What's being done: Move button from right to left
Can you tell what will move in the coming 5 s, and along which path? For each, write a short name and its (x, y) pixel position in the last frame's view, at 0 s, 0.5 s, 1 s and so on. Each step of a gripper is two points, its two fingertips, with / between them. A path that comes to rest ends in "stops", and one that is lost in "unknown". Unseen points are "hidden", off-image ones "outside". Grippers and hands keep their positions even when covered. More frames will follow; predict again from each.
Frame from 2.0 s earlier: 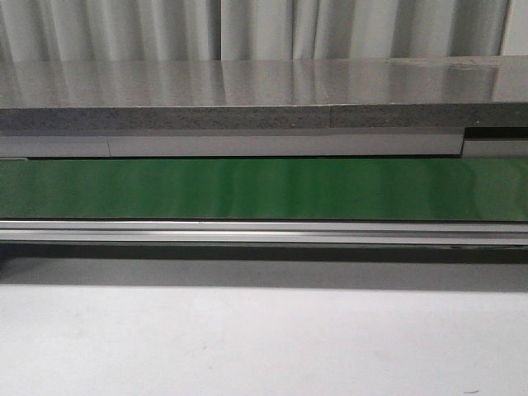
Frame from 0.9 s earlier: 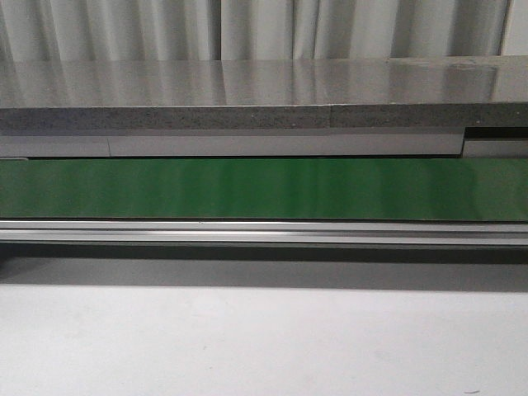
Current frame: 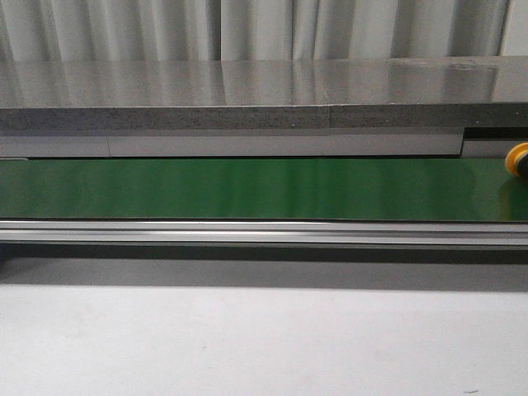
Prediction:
black push button with yellow cap: (526, 168) (507, 175) (471, 175) (435, 175) (398, 175) (360, 175) (323, 175) (286, 175) (250, 175) (214, 175) (178, 175)
black gripper: outside outside outside outside outside outside outside outside outside (28, 89)/(73, 71) (74, 149)/(161, 136)

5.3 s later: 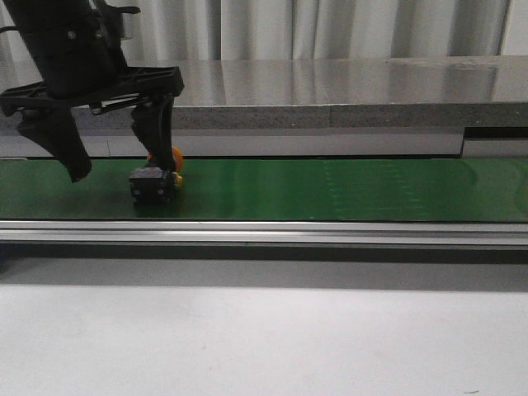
black push button with yellow cap: (157, 175) (121, 175) (121, 175) (75, 92) hidden hidden hidden hidden hidden hidden hidden
black gripper: (79, 179)/(167, 170) (79, 189)/(163, 181) (95, 190)/(135, 186) (50, 108)/(92, 105) outside outside outside outside outside outside outside

